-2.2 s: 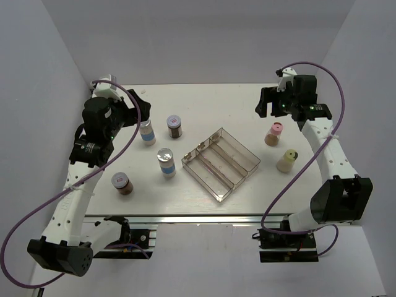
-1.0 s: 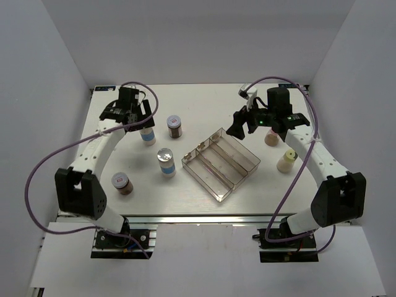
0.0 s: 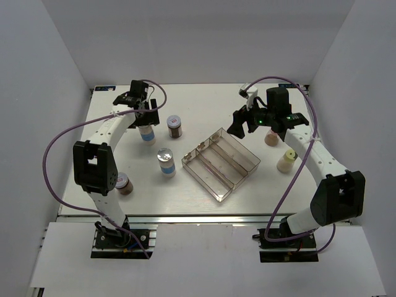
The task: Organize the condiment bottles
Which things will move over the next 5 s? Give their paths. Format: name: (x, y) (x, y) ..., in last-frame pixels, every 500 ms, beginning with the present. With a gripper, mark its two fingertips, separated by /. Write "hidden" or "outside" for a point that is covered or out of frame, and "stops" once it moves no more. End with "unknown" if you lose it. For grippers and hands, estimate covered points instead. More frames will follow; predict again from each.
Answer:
blue-label shaker with silver lid: (147, 133) (151, 128) (158, 125) (177, 135) (197, 147) (197, 157) (195, 161) stops
robot's left gripper: (136, 127)/(154, 124) (138, 127)/(152, 125) (149, 117)/(164, 116) (167, 119)/(181, 119) (188, 135)/(201, 137) (189, 148)/(202, 152) (188, 152)/(201, 157) (191, 141)/(210, 147) (147, 124)/(167, 119) (125, 147)/(145, 136) (122, 151)/(142, 140)
robot's right gripper: (228, 130)/(239, 119) (228, 134)/(240, 122) (235, 129)/(235, 129) (236, 130)/(236, 130) (237, 133)/(237, 133) (238, 133)/(238, 133) (238, 134)/(238, 134) (230, 144)/(239, 130) (199, 150)/(202, 131) (162, 159)/(169, 141) (162, 165)/(170, 148)

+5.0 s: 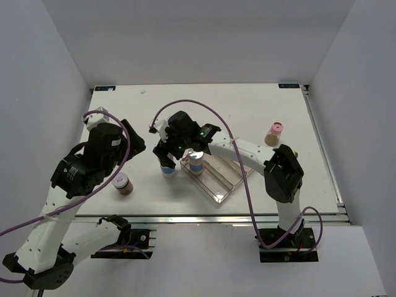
blue-label shaker with silver lid: (166, 163) (165, 164) (168, 165) (186, 165) (206, 172) (209, 170) (211, 174) stops
robot's left gripper: (122, 151)/(142, 140) (121, 155)/(142, 144) (118, 161)/(138, 149) (119, 163)/(140, 152) (123, 162)/(143, 150) (123, 162)/(144, 150) (122, 169)/(143, 157) (124, 183)/(143, 170) (117, 189)/(134, 175) (114, 185)/(129, 172) (117, 183)/(129, 173)
robot's right gripper: (162, 165)/(170, 148) (162, 164)/(168, 151) (161, 170)/(163, 157) (189, 172)/(187, 157) (207, 166)/(211, 153) (207, 169)/(212, 157) (207, 173)/(213, 157) (227, 154)/(228, 153) (232, 154)/(239, 144) (234, 152)/(242, 143) (235, 150)/(243, 141)

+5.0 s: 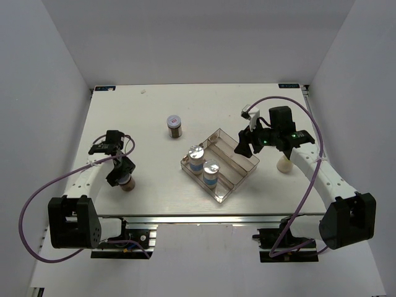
brown jar with white lid: (126, 181) (142, 158) (170, 126) (198, 121) (203, 136) (207, 145) (209, 150) stops
robot's left gripper: (117, 183)/(129, 173) (125, 157)/(137, 147) (164, 120)/(179, 114) (191, 119)/(205, 116) (198, 132)/(212, 131) (200, 140)/(214, 139) (201, 147)/(215, 148) (200, 149)/(214, 151) (201, 144)/(220, 146) (172, 112)/(189, 108) (163, 124)/(182, 121)

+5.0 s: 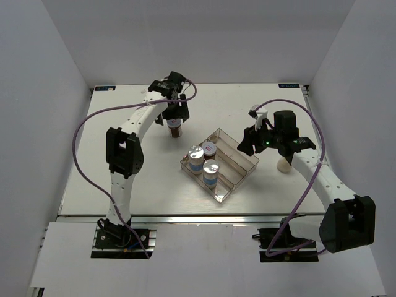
dark labelled jar with white lid: (174, 126) (174, 126) (174, 126) (179, 124) (191, 120) (210, 129) (224, 143) (231, 160) (227, 161) (226, 165) (226, 166)
robot's left gripper: (163, 124)/(182, 121) (165, 129)/(182, 126) (167, 129)/(181, 127) (168, 128)/(182, 127) (183, 119)/(197, 119) (202, 126)/(216, 129) (217, 138)/(230, 142) (224, 154)/(237, 161) (219, 157)/(232, 165) (218, 160)/(231, 168) (219, 160)/(233, 170)
robot's right gripper: (238, 147)/(246, 141) (238, 147)/(246, 141) (238, 147)/(246, 141) (238, 147)/(246, 141) (238, 147)/(246, 141) (246, 141)/(254, 138) (255, 137)/(263, 135) (260, 135)/(268, 133) stops

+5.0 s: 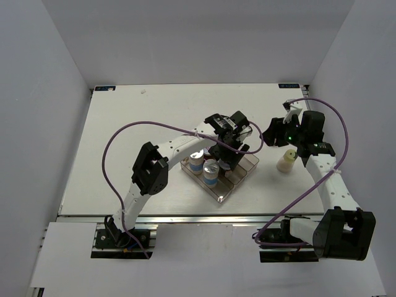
pink-capped spice bottle: (273, 134) (273, 134) (273, 134) (273, 134) (273, 134) (258, 115) (222, 127) (223, 137) (223, 142) stops
robot's left gripper: (219, 160)/(233, 170) (226, 140)/(238, 146) (197, 114)/(213, 116) (192, 120)/(209, 121) (188, 118)/(206, 118) (182, 114)/(200, 114) (177, 116)/(195, 116) (174, 116)/(193, 116) (176, 116)/(197, 115) (182, 123)/(202, 123) (180, 125)/(200, 126)
robot's right gripper: (261, 135)/(271, 133) (259, 133)/(271, 130) (267, 124)/(285, 122) (269, 126)/(285, 125) (271, 128)/(281, 127) (260, 103)/(269, 98) (221, 124)/(227, 118) (220, 135)/(225, 128) (218, 136)/(227, 125) (261, 118)/(278, 113) (283, 155)/(304, 152)

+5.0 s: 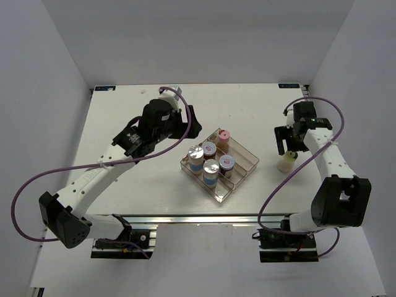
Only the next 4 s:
yellow-capped spice bottle: (287, 161) (287, 161) (287, 161) (285, 160) (274, 130) (250, 142) (241, 150) (237, 153) (237, 153)
robot's left gripper: (180, 125)/(200, 126) (180, 125)/(200, 126) (179, 125)/(199, 126) (179, 126)/(199, 126) (178, 125)/(198, 126) (176, 125)/(197, 126) (175, 126)/(196, 127) (174, 125)/(194, 125) (172, 125)/(193, 125)
robot's right gripper: (282, 154)/(303, 150) (285, 154)/(297, 153) (282, 156)/(297, 154) (283, 157)/(295, 156) (274, 127)/(284, 123) (245, 141)/(252, 135) (240, 150)/(247, 143) (234, 153)/(245, 142) (242, 132)/(258, 122)

